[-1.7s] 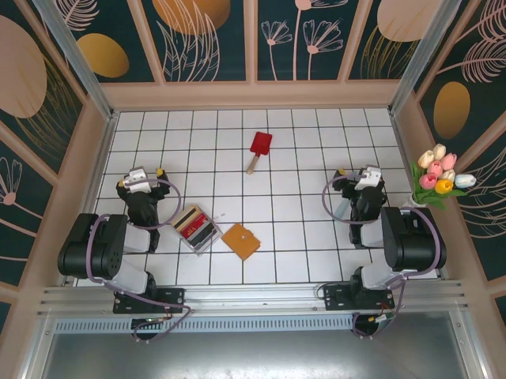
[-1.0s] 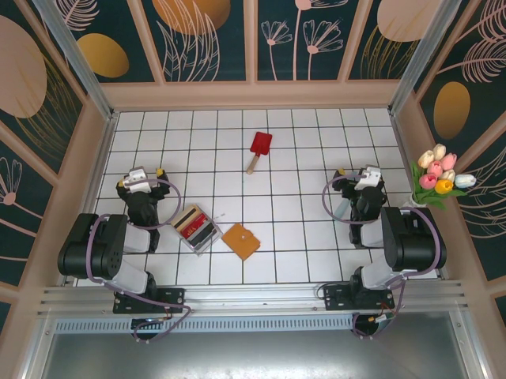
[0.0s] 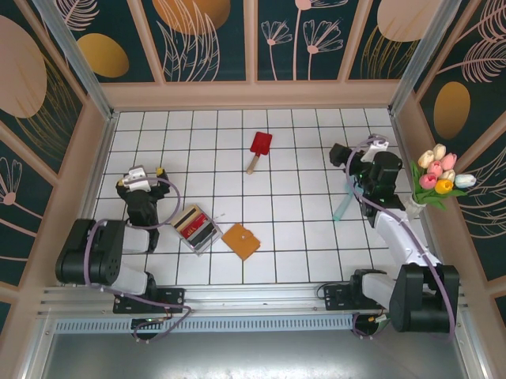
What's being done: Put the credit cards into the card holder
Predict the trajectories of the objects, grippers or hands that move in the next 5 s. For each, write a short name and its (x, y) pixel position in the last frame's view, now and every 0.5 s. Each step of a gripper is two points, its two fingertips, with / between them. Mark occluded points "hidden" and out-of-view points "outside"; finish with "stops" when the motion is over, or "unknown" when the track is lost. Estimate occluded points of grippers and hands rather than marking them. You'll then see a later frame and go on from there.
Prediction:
clear box of cards: (196, 229) (196, 229) (196, 229) (196, 229) (196, 228) (202, 222) (233, 201) (269, 193) (283, 187) (279, 183) (281, 183)
gold credit card: (186, 216) (186, 216) (186, 216) (186, 216) (185, 216) (191, 210) (228, 186) (271, 178) (289, 172) stops
robot's left gripper: (128, 177)/(156, 170) (126, 172)/(148, 159) (160, 209)/(173, 192) (158, 213)/(172, 196) (159, 215)/(173, 198) (159, 216)/(173, 199) (169, 210)/(182, 194) (190, 211)/(205, 199) (207, 218)/(223, 209) (200, 211)/(219, 204) (203, 216)/(218, 208)
robot's right gripper: (337, 145)/(360, 152) (263, 182)/(279, 179) (217, 205)/(225, 201) (206, 217)/(212, 213) (205, 215)/(209, 212) (209, 209)/(209, 209) (253, 191)/(253, 191) (304, 193)/(304, 193) (293, 185)/(297, 189) (286, 177)/(303, 185) (253, 211)/(264, 210)

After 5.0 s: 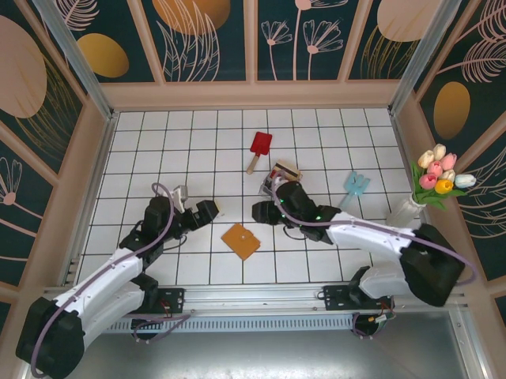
orange card holder: (241, 241) (241, 241) (241, 241) (241, 240) (242, 238) (243, 238) (244, 238) (245, 237) (246, 236) (248, 234) (249, 233)
robot's left gripper: (203, 214)/(218, 206) (211, 237)/(223, 227) (218, 243)/(228, 233) (223, 245)/(233, 236) (230, 236)/(238, 229) (226, 229)/(235, 223) (229, 233)/(239, 225) (232, 232)/(242, 225) (234, 230)/(240, 225) (238, 224)/(244, 220) (240, 224)/(242, 222)
robot's right gripper: (254, 209)/(266, 208) (242, 232)/(251, 229) (248, 244)/(253, 243) (248, 243)/(253, 245) (246, 244)/(251, 246) (248, 243)/(253, 245) (255, 236)/(261, 238) (257, 240)/(260, 240) stops

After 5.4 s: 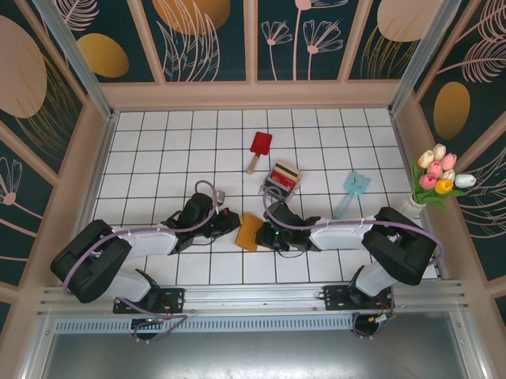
robot's left gripper: (242, 222)/(242, 222) (242, 225)/(247, 223) (240, 228)/(241, 228) (238, 232)/(238, 232) (223, 233)/(234, 226) (231, 232)/(240, 226) (235, 228)/(237, 227) stops
robot's right gripper: (258, 239)/(261, 240) (259, 239)/(262, 240) (259, 238)/(262, 239) (257, 223)/(265, 225) (253, 230)/(260, 231) (253, 231)/(258, 232) (252, 229)/(259, 230) (243, 232)/(253, 232) (249, 228)/(252, 228) (268, 225)/(277, 225) (247, 226)/(260, 226)

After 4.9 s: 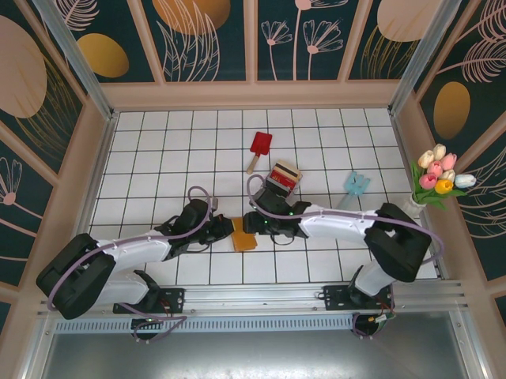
robot's left gripper: (233, 227)/(234, 227) (230, 227)/(236, 225) (230, 222)/(244, 216) (234, 224)/(246, 219) (234, 225)/(247, 220) (236, 224)/(246, 220) (235, 221)/(241, 220) (232, 225)/(233, 224) stops
robot's right gripper: (248, 225)/(262, 225) (261, 225)/(261, 225) (257, 220)/(258, 220) (254, 219)/(255, 219) (268, 220)/(269, 220) (272, 220)/(272, 220) (268, 219)/(269, 219) (280, 224)/(282, 225) (278, 206)/(289, 211) (249, 216)/(258, 218) (245, 228)/(257, 230)

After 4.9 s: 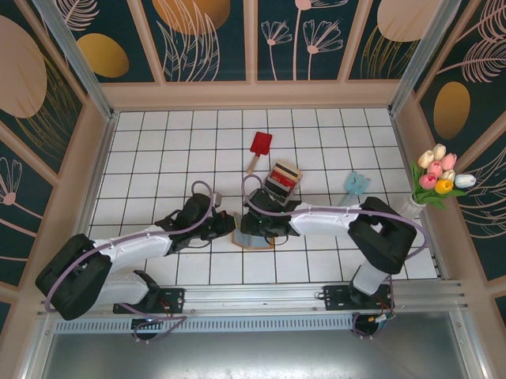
orange card holder: (253, 232) (247, 233) (242, 233) (244, 232) stops
robot's left gripper: (235, 224)/(236, 224) (200, 223)/(210, 217) (180, 225)/(189, 218) (221, 200)/(232, 195) (258, 187)/(270, 180) (262, 192)/(272, 184) (258, 193)/(268, 186) (257, 192)/(266, 186) stops
robot's right gripper: (246, 227)/(258, 228) (236, 230)/(254, 229) (232, 228)/(253, 226) (266, 164)/(289, 168) (288, 159)/(306, 165) (281, 173)/(295, 179) (285, 174)/(304, 177) (278, 171)/(296, 168) (281, 173)/(298, 168) (285, 172)/(300, 167) (286, 171)/(296, 168)

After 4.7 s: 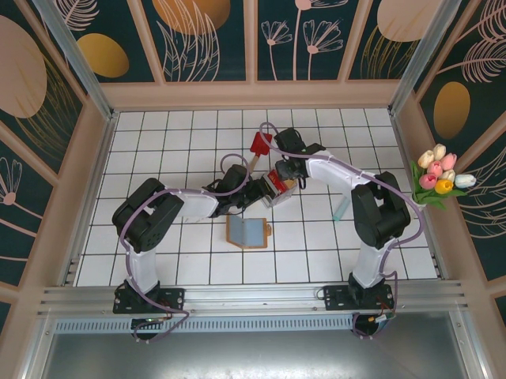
gold credit card: (284, 176) (283, 174) (283, 173) hidden (256, 205) (253, 212) (248, 225) (246, 232) stops
robot's left gripper: (256, 196)/(265, 190) (256, 196)/(266, 190) (256, 196)/(266, 190) (256, 190)/(267, 184) (232, 195)/(246, 189) (223, 223)/(232, 220) (220, 233)/(223, 232) stops
robot's right gripper: (285, 172)/(299, 168) (287, 171)/(294, 168) (289, 166)/(292, 165) (284, 162)/(284, 162) (273, 189)/(273, 189) (256, 218)/(256, 218) (252, 226)/(252, 226) (248, 229)/(248, 229) stops

